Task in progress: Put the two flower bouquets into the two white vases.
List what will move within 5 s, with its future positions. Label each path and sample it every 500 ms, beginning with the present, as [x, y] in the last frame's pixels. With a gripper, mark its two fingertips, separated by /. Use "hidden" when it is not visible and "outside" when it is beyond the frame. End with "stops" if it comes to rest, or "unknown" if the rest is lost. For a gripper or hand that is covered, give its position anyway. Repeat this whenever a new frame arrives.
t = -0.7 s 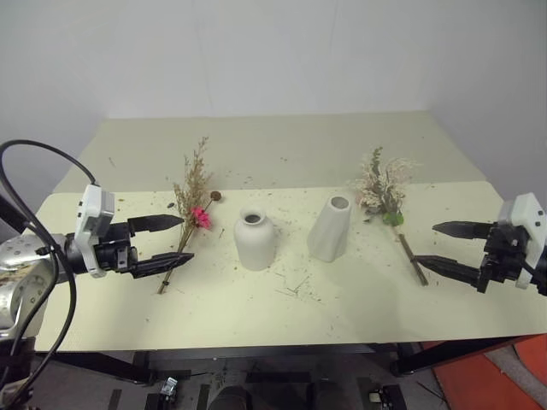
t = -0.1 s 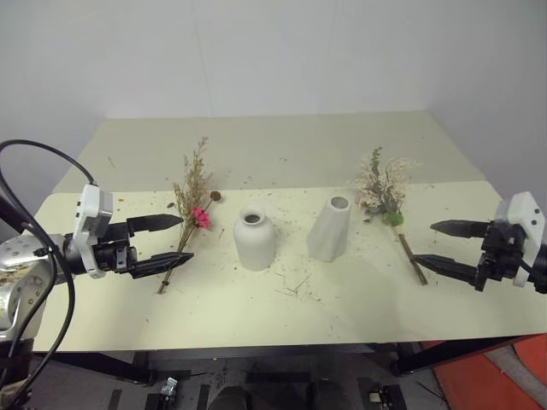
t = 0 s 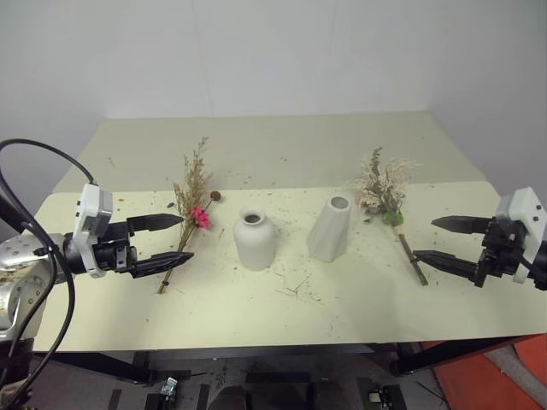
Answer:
dried bouquet with magenta flower: [191, 208] [191, 208] [191, 208] [193, 191] [195, 171] [220, 68] [255, 56] [263, 108] [262, 146] [255, 154] [249, 154]
left gripper: [185, 220]/[195, 254] [179, 233]/[187, 252] [174, 246]/[179, 251] [178, 232]/[184, 236] [182, 213]/[187, 217] [232, 136]/[236, 139] [268, 126]/[272, 129] [265, 161]/[275, 170] [239, 196]/[254, 219] [222, 220]/[231, 256] [238, 210]/[242, 253]
right gripper: [431, 222]/[412, 252] [422, 214]/[406, 247] [414, 205]/[399, 242] [402, 201]/[391, 241] [395, 201]/[387, 242] [392, 203]/[384, 244] [391, 207]/[382, 248] [393, 207]/[383, 248] [395, 206]/[384, 247] [407, 210]/[391, 242] [415, 225]/[391, 241]

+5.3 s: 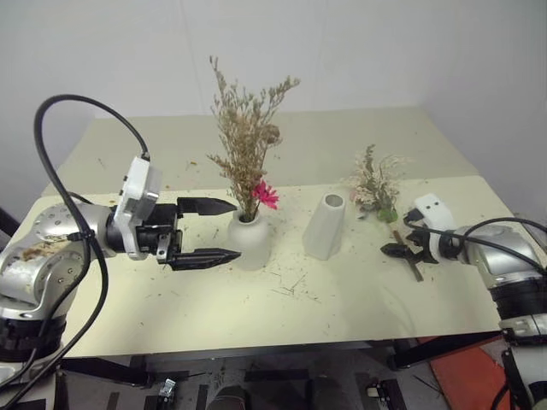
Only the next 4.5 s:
cream bouquet with pale pink roses: [381, 200] [374, 206] [413, 135] [364, 41] [347, 50] [337, 75] [344, 89] [352, 129] [351, 140] [344, 142]
left gripper: [238, 208]/[241, 254] [231, 204]/[235, 253] [225, 201]/[229, 249] [225, 196]/[229, 243] [225, 196]/[228, 243] [224, 196]/[227, 243] [224, 193]/[227, 242] [225, 195]/[228, 243] [218, 199]/[222, 244] [210, 203]/[215, 245]
right gripper: [405, 237]/[380, 249] [396, 236]/[391, 240] [410, 193]/[406, 196] [350, 129]/[344, 132] [332, 135]/[327, 138] [321, 160]/[316, 162] [327, 170]/[321, 173] [347, 180]/[321, 191] [384, 205]/[359, 227] [421, 219]/[403, 249]

